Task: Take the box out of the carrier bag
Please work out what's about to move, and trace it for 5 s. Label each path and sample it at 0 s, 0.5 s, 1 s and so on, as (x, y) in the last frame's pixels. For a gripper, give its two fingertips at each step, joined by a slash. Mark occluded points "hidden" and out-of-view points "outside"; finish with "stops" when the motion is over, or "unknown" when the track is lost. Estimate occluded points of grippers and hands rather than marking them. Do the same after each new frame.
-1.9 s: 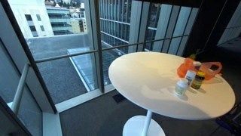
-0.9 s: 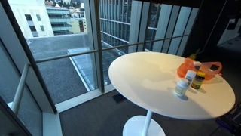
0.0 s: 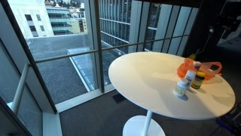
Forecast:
black robot gripper: (222, 39)/(232, 38) (219, 42)/(229, 41) (215, 45)/(226, 44) (209, 50)/(220, 49) (203, 57)/(214, 56) (201, 60)/(211, 59) (198, 63)/(209, 62) (196, 66)/(206, 65) (195, 67)/(205, 65) (194, 67)/(204, 66) (194, 67)/(203, 66)

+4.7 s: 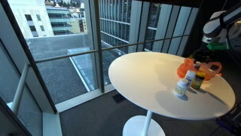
blue and white box: (195, 70) (195, 70) (195, 69) (196, 64) (199, 58) (203, 56) (209, 59) (214, 63) (218, 67) (217, 71) (212, 73)
black robot gripper: (194, 67)/(204, 66) (193, 67)/(203, 66) (194, 66)/(201, 65) (195, 60)/(201, 59) (198, 55)/(204, 53) (202, 52)/(208, 51) (208, 55)/(214, 54) (213, 59)/(219, 58) (218, 64)/(224, 62) (216, 67)/(222, 66) (212, 70)/(217, 68)

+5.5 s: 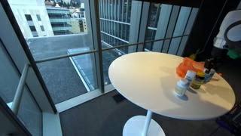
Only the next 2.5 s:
black robot gripper: (207, 73)/(212, 71) (205, 73)/(213, 71) (204, 69)/(215, 67) (204, 61)/(216, 60) (209, 52)/(222, 51) (218, 46)/(231, 46)

